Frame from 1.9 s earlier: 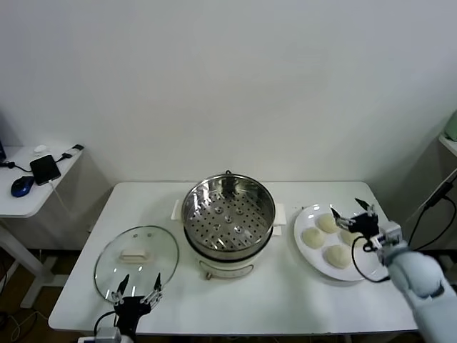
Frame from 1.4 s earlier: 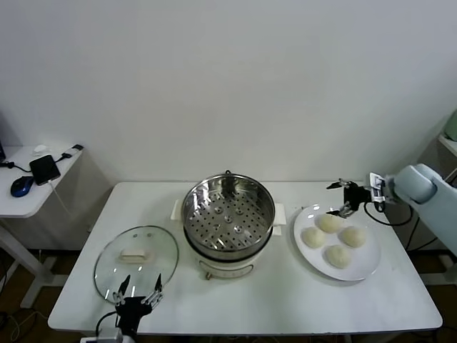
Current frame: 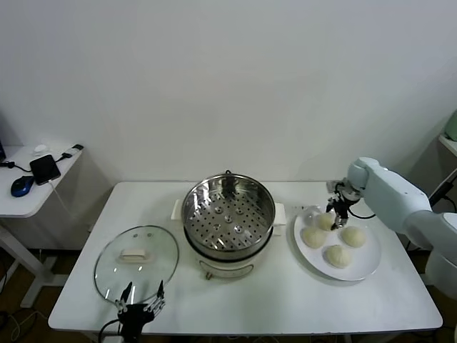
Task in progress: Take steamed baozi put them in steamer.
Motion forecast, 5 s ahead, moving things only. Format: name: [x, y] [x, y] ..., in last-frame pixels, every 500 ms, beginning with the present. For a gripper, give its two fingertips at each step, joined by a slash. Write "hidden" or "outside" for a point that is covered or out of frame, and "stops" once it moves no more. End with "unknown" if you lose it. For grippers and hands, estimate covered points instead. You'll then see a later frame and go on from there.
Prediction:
white baozi: [327, 222] [309, 214] [270, 203] [237, 196] [230, 198] stops
white baozi: [313, 237] [313, 237] [313, 237] [313, 237] [313, 237] [313, 237] [313, 237] [313, 237] [313, 237] [312, 233] [283, 186]
robot's right gripper: [330, 214]/[335, 231] [309, 178]/[316, 194] [243, 183]/[261, 195] [229, 194]/[248, 199] [222, 195]/[244, 200] [229, 182]/[254, 193] [303, 183]/[320, 206] [322, 216]/[330, 240] [317, 225]/[321, 248] [314, 227]/[317, 244] [285, 172]/[289, 189]

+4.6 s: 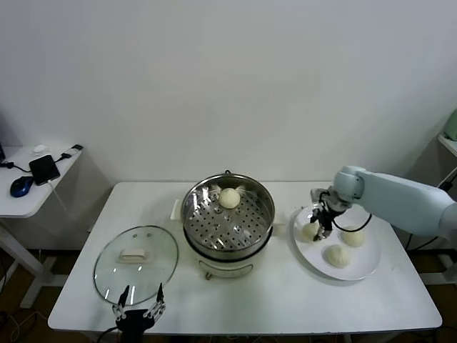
white baozi: [311, 232] [276, 175] [221, 193] [208, 214] [206, 219] stops
white baozi: [338, 256] [338, 256] [338, 256] [338, 256] [338, 256] [338, 256] [338, 256] [338, 256] [337, 250] [326, 219] [267, 199]
robot's right gripper: [313, 221]/[316, 237] [268, 167]/[272, 185] [216, 189]/[218, 208] [212, 207]/[212, 226] [218, 194]/[221, 219] [294, 186]/[302, 211] [338, 227]/[347, 253] [341, 242]/[348, 268] [339, 245]/[344, 266] [327, 207]/[334, 226] [256, 183]/[274, 199]

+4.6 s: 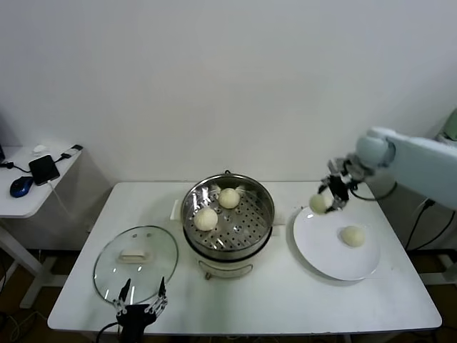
white baozi: [320, 204] [254, 197] [232, 232] [225, 237] stops
white baozi: [353, 237] [353, 237] [353, 237] [353, 237] [353, 237] [353, 237] [352, 235] [352, 234] [351, 233] [301, 207] [257, 192]
robot's right gripper: [317, 191]/[325, 210] [247, 194]/[267, 208] [225, 229]/[247, 234] [215, 236]/[241, 241] [247, 196]/[274, 210] [331, 187]/[347, 210] [358, 217]/[368, 240] [356, 225]/[363, 247] [353, 225]/[358, 244] [318, 179]/[322, 199] [259, 184]/[263, 206]

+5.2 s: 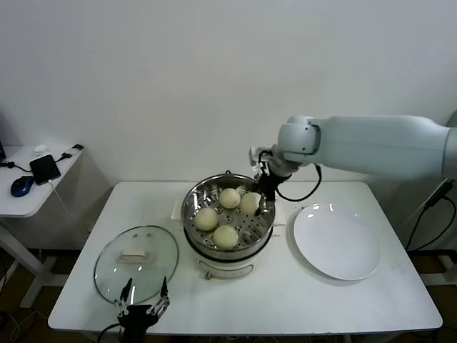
white baozi: [251, 203] [250, 214] [250, 219] stops
glass lid with white handle: [136, 265] [136, 265] [136, 265] [136, 265] [136, 265] [136, 265] [136, 265] [136, 265] [136, 265] [136, 265] [140, 252]
robot's left gripper: [131, 278]/[164, 276] [131, 277]/[164, 275] [129, 277]/[162, 275] [128, 269]/[161, 267] [123, 257]/[156, 257] [103, 249]/[138, 253] [109, 249]/[131, 261] [123, 247]/[134, 261] [123, 240]/[130, 253] [127, 244]/[130, 250] [123, 245]/[123, 246]
robot's right gripper: [257, 195]/[260, 216] [255, 209]/[258, 230] [249, 196]/[251, 221] [256, 129]/[244, 151] [314, 136]/[291, 148] [342, 223]/[317, 228] [351, 249]/[325, 251] [357, 255]/[330, 256] [357, 256]/[329, 256] [354, 255]/[327, 256] [354, 254]/[326, 255]

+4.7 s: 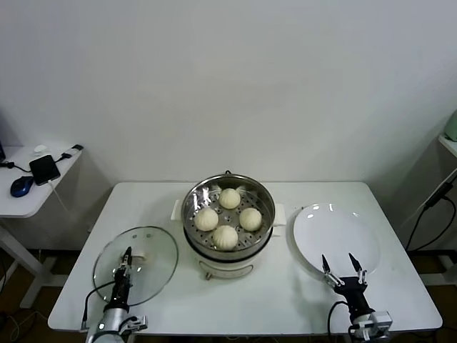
glass lid with white handle: [136, 265] [143, 243] [150, 222] [186, 209] [230, 206] [230, 210] stops
robot's left gripper: [128, 245]/[130, 248] [110, 237]/[111, 238] [106, 197]/[108, 199] [172, 186]/[173, 188] [217, 182]/[218, 183] [224, 186]/[224, 188] [220, 189]/[220, 191] [220, 188]/[221, 194] [218, 185]/[223, 202] [176, 177]/[202, 194] [120, 216]/[153, 219]
robot's right gripper: [353, 254]/[325, 255] [355, 254]/[328, 255] [360, 254]/[331, 255] [361, 255]/[332, 256] [365, 255]/[336, 256] [368, 253]/[339, 253] [369, 252]/[339, 252] [369, 252]/[339, 251] [365, 252]/[335, 253] [368, 248]/[338, 248] [366, 248]/[336, 248]

